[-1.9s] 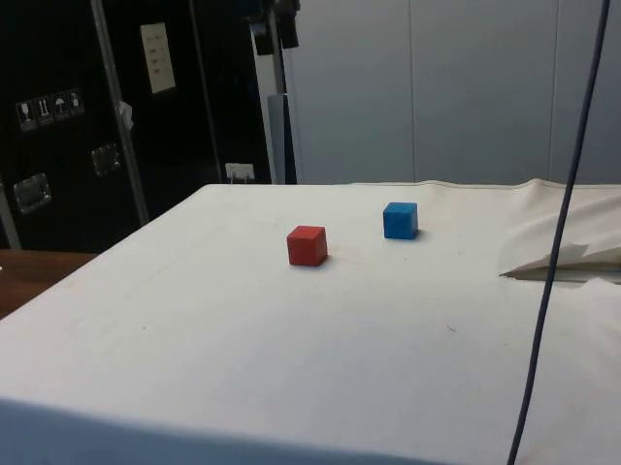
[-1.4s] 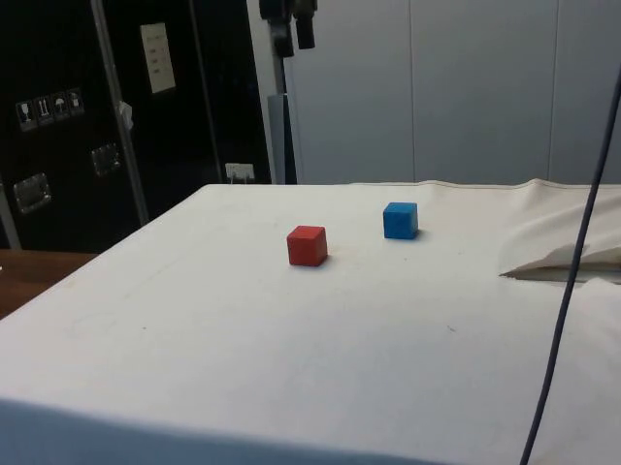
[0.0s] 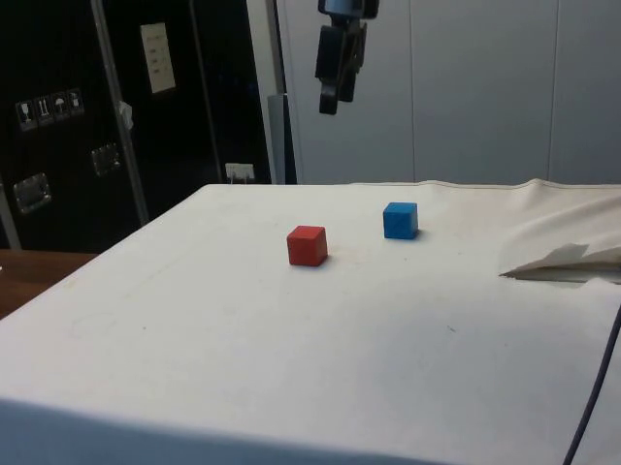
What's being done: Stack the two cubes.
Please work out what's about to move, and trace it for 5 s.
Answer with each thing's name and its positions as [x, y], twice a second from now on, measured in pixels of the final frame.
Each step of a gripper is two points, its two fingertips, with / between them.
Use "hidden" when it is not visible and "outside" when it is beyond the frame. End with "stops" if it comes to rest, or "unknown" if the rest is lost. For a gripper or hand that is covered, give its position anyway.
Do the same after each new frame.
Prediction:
robot gripper: [328, 113]/[345, 101] [340, 129]/[357, 116] [353, 144]/[369, 129] [365, 156]/[380, 141] [375, 167]/[390, 150] [380, 182]/[395, 164] [386, 194]/[402, 174] [389, 199]/[405, 178] [390, 202]/[406, 181] [393, 205]/[408, 184] [393, 211]/[409, 188]

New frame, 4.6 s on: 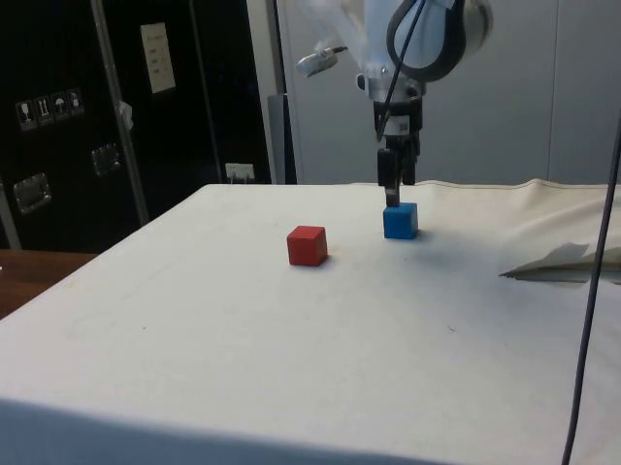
blue cube: [401, 221] [401, 221] [401, 221] [401, 221] [402, 219] [397, 215] [384, 202] [369, 188] [352, 173] [335, 161] [319, 159]
robot gripper: [393, 205]/[408, 184] [393, 212]/[409, 189] [394, 219]/[409, 195] [395, 225]/[409, 200] [398, 225]/[407, 209] [393, 222]/[402, 208] [380, 209]/[389, 196] [364, 195]/[375, 181] [347, 180]/[358, 167] [329, 167]/[341, 155] [312, 165]/[324, 153]

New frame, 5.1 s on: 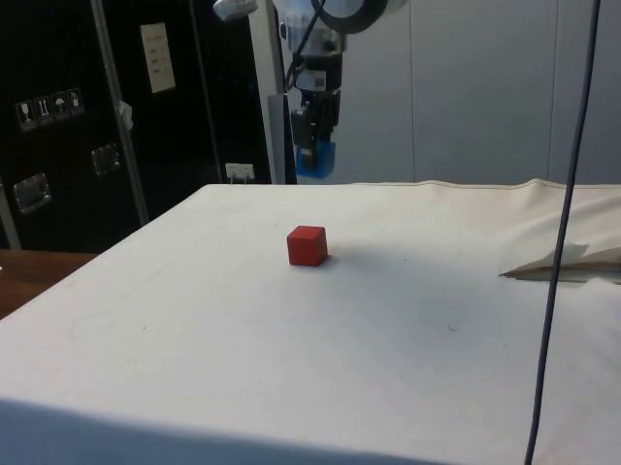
blue cube: [315, 160] [306, 165] [306, 169] [303, 183] [301, 197] [299, 211] [300, 215] [302, 218] stops
robot gripper: [309, 166]/[320, 154] [300, 171]/[311, 159] [300, 175]/[311, 163] [298, 190]/[309, 177] [296, 205]/[307, 191] [294, 220]/[305, 204] [295, 223]/[306, 208] [297, 227]/[308, 211] [297, 229]/[308, 213] [294, 229]/[307, 210] [288, 230]/[308, 201]

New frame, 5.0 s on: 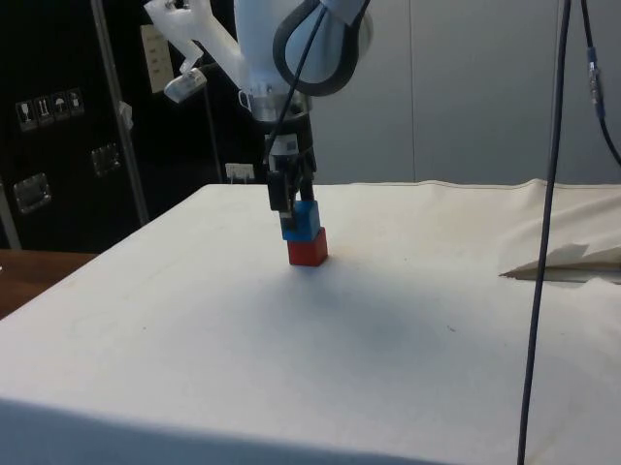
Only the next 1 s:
robot gripper: [288, 230]/[308, 201] [284, 216]/[304, 190] [278, 191]/[298, 167]

